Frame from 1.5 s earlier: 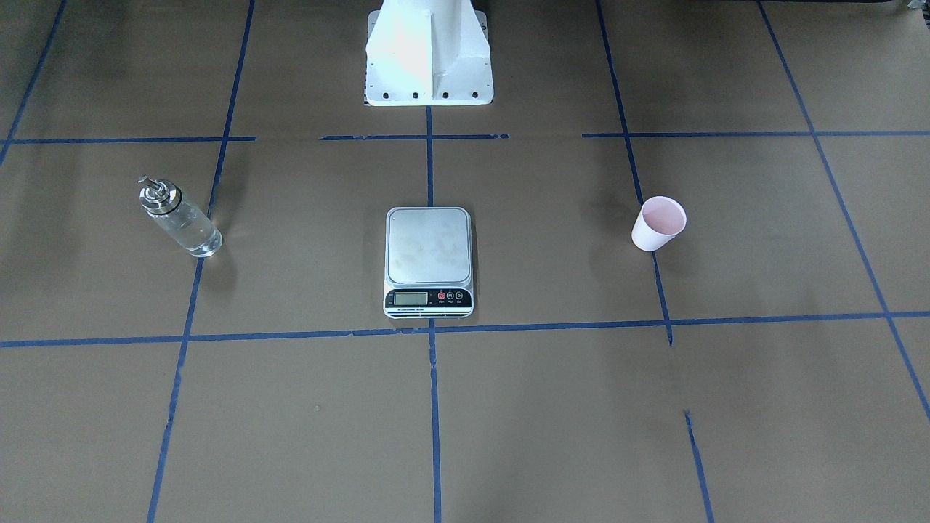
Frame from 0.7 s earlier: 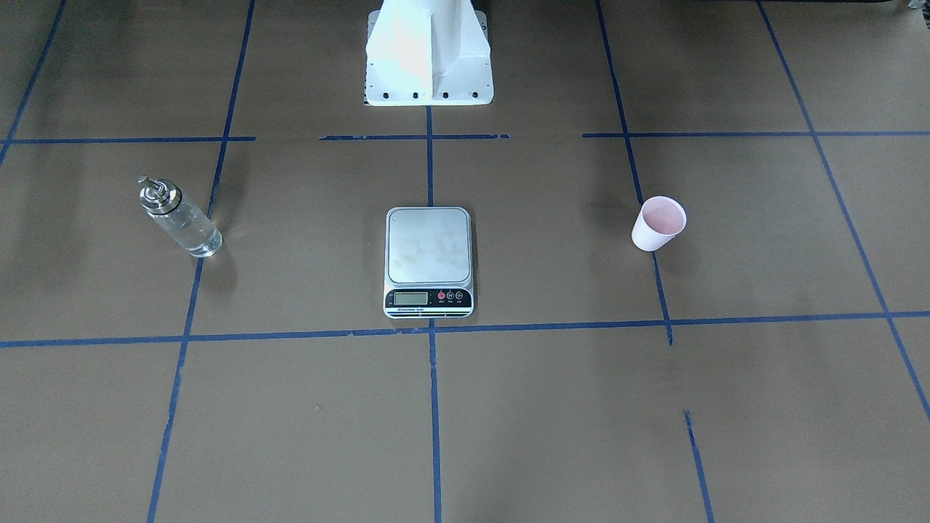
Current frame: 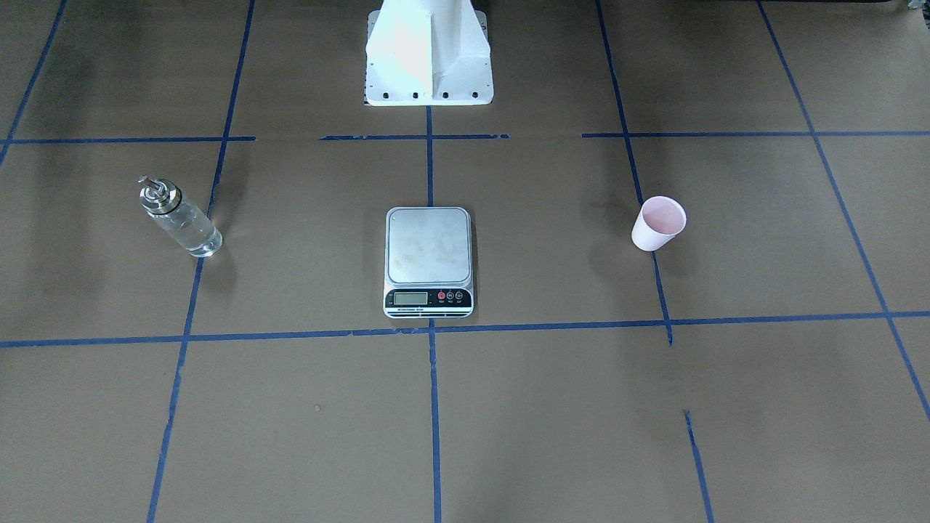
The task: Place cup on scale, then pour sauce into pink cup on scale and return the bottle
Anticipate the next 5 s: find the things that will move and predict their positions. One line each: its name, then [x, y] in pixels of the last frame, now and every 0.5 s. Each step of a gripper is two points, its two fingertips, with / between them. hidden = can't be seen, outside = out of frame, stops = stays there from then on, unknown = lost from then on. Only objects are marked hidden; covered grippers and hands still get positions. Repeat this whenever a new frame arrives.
pink cup: [658, 224] [658, 224] [658, 224] [658, 224] [658, 224] [658, 224] [658, 224] [640, 225] [610, 227] [573, 229] [480, 235]
right gripper: outside outside outside [829, 184]/[889, 219] [766, 197]/[809, 218] [703, 210]/[729, 217] [678, 216]/[696, 218] [657, 219]/[671, 221] [630, 222]/[640, 223] [595, 224]/[602, 226] [502, 231]/[508, 232]

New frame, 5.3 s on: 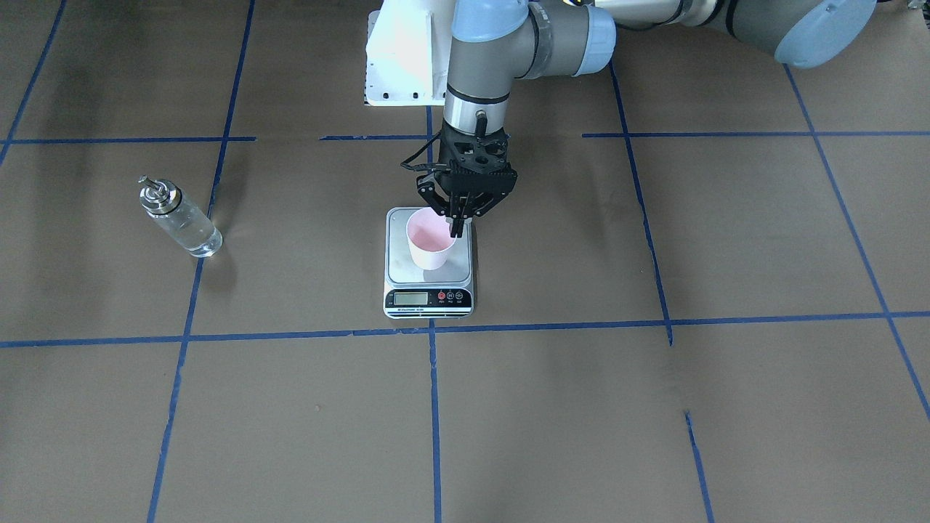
left gripper: outside outside outside outside outside outside outside [96, 142]/[163, 137] [107, 158]/[172, 154] [121, 179]/[184, 176] [135, 199]/[196, 198]
right gripper: [452, 234]/[458, 235] [447, 233]/[452, 234] [441, 226]/[464, 229] [436, 219]/[478, 223] [485, 210]/[545, 220] [618, 198]/[693, 221] [850, 198]/[929, 216] outside outside outside outside

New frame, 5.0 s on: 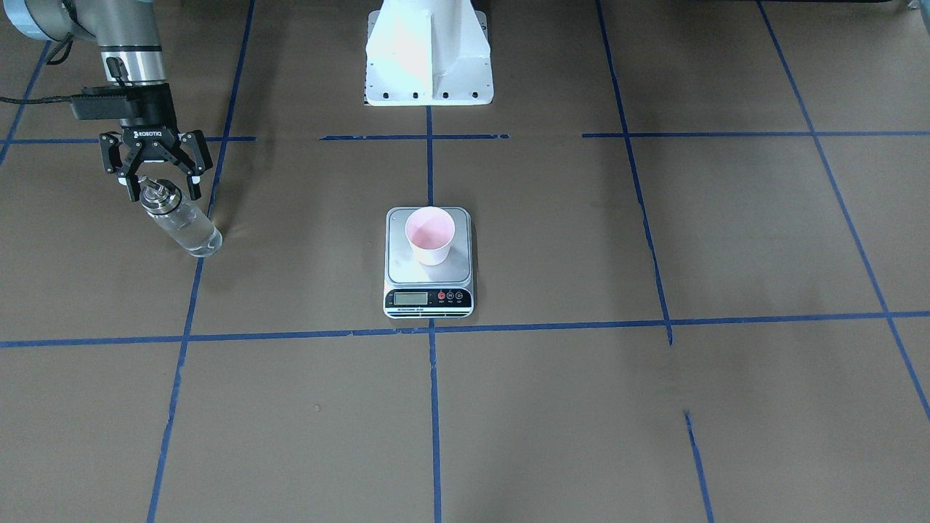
clear bottle with metal spout: [182, 218] [182, 218] [180, 219] [178, 221] [182, 222] [194, 220] [209, 223] [232, 230] [264, 237] [296, 243] [306, 241]
left gripper: [135, 199]/[196, 198] [143, 211]/[207, 208] [145, 219]/[203, 217] [147, 226]/[198, 226] [153, 231]/[201, 230] [166, 230]/[217, 228] [181, 234]/[235, 231] [208, 240]/[260, 239] [250, 243]/[292, 247] [293, 245]/[325, 255] [309, 242]/[334, 253]

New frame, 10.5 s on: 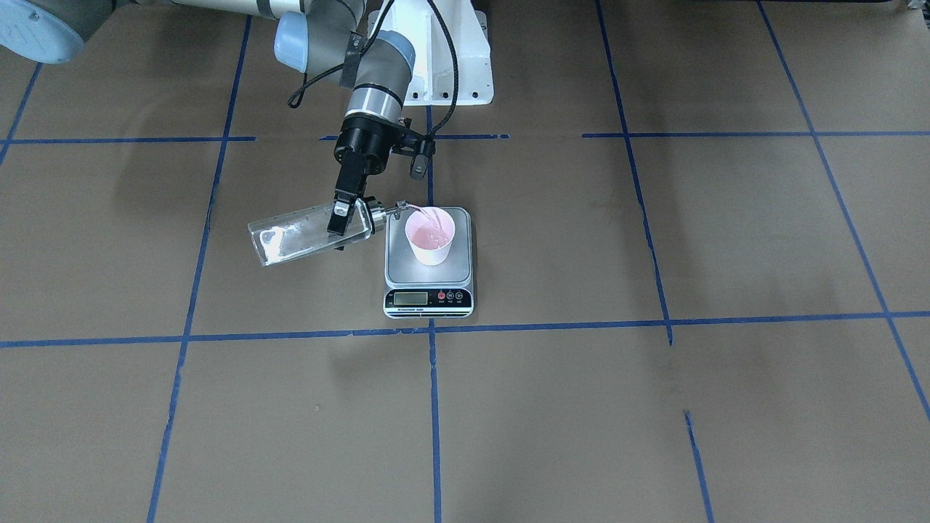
clear bottle with metal spout: [315, 232] [317, 232] [319, 231] [322, 231] [328, 231] [329, 228] [328, 223] [325, 218] [291, 219] [249, 221] [223, 227]
left gripper: [336, 232]/[341, 247] [336, 231]/[343, 246] [336, 230]/[345, 246] [336, 230]/[349, 245] [338, 231]/[355, 245] [330, 229]/[358, 240] [314, 226]/[360, 231] [302, 225]/[353, 227] [264, 228]/[316, 228] [220, 232]/[270, 230] [193, 238]/[243, 236]

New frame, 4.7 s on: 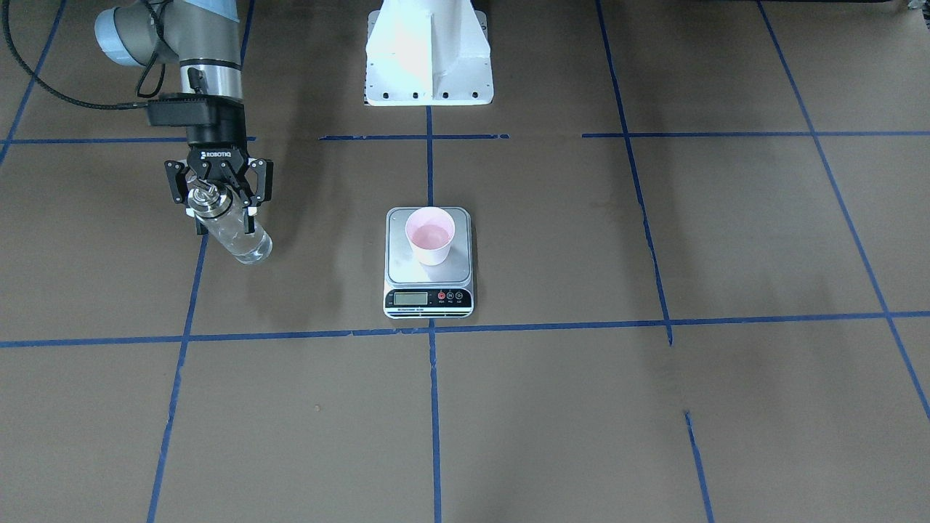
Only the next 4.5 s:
clear bottle with metal spout: [231, 222] [218, 231] [205, 240] [202, 240] stops
left gripper: [201, 234]/[250, 231] [188, 241]/[237, 240] [176, 248]/[225, 249] [173, 249]/[221, 250] [170, 250]/[218, 251] [166, 248]/[223, 249] [163, 245]/[227, 247] [162, 245]/[230, 246] stops

